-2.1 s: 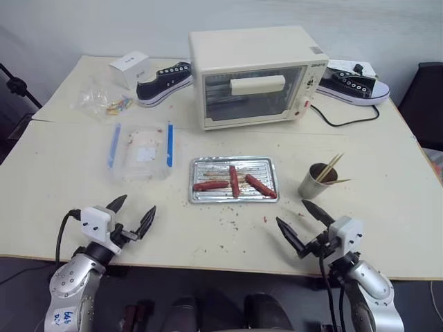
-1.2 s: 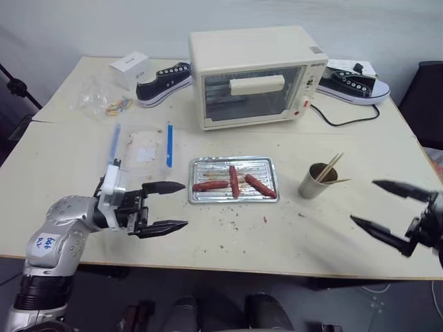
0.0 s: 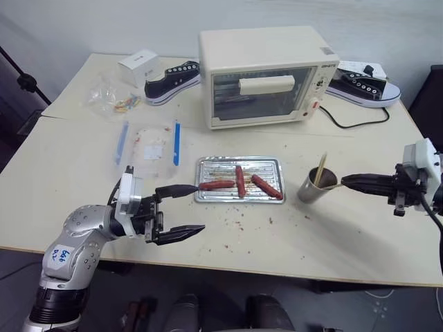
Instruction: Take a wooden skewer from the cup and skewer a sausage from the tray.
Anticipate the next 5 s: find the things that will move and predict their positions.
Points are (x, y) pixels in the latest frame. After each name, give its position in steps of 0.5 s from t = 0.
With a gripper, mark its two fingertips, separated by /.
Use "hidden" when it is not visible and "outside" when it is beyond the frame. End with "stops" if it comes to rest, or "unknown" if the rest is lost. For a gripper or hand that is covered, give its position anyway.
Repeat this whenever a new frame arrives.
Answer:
wooden skewer: (330, 187) (360, 137) (253, 158) (243, 155) (214, 163) (163, 189) (162, 194) (168, 194) (173, 195) stops
left gripper: (199, 188)/(206, 226) (209, 172)/(215, 209) (238, 144)/(245, 183) (233, 149)/(237, 170) (208, 162)/(209, 166) (161, 188)/(163, 190) (161, 193)/(163, 195) (167, 193)/(169, 196) (171, 193)/(173, 197) stops
right gripper: (341, 179)/(341, 183) (399, 113)/(397, 120) (285, 140)/(284, 145) (289, 141)/(289, 151) (320, 153)/(314, 174) (325, 162)/(314, 193) (274, 163)/(262, 187) (260, 169)/(246, 192) (260, 174)/(245, 199) (260, 178)/(246, 202) (259, 182)/(250, 199)

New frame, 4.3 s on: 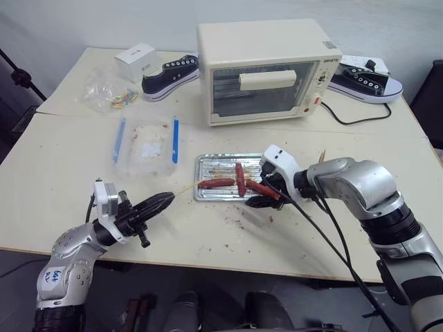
wooden skewer: (174, 195) (174, 195) (174, 195) (175, 195) (183, 197) (191, 199) (199, 200) (202, 200) stops
red sausage: (263, 190) (262, 190) (261, 191) (260, 192) (258, 195) stops
left gripper: (173, 194)/(174, 197) (173, 193)/(174, 197) (173, 193)/(174, 197) (174, 193)/(175, 197) (181, 195)/(182, 199) (189, 197)/(190, 200) (195, 198)/(196, 202) (198, 198)/(198, 201) stops
right gripper: (260, 176)/(245, 203) (259, 180)/(248, 200) (258, 185)/(251, 197) (257, 188)/(253, 196) (254, 191)/(253, 199) stops

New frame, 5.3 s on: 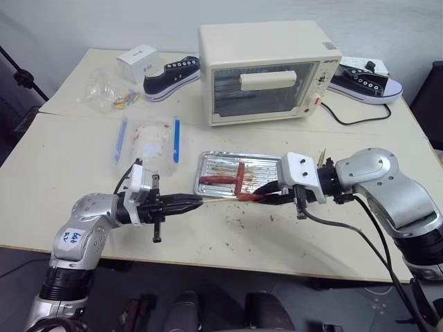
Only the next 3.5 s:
wooden skewer: (208, 201) (215, 200) (221, 199) (225, 199) (231, 198) (227, 197) (169, 163) (143, 127)
red sausage: (258, 196) (259, 197) (261, 197) (259, 197) (259, 197) (255, 195) (189, 148) (155, 112)
left gripper: (203, 199)/(204, 203) (210, 197)/(210, 202) (217, 196)/(217, 201) (220, 196)/(221, 200) (226, 196)/(227, 199) (222, 196)/(223, 199) (165, 164)/(167, 167) (140, 129)/(143, 130)
right gripper: (253, 192)/(253, 201) (251, 193)/(251, 202) (250, 193)/(249, 203) (247, 193)/(246, 202) (246, 192)/(246, 202) (247, 181)/(252, 210) (292, 143)/(279, 183) (305, 146)/(280, 186)

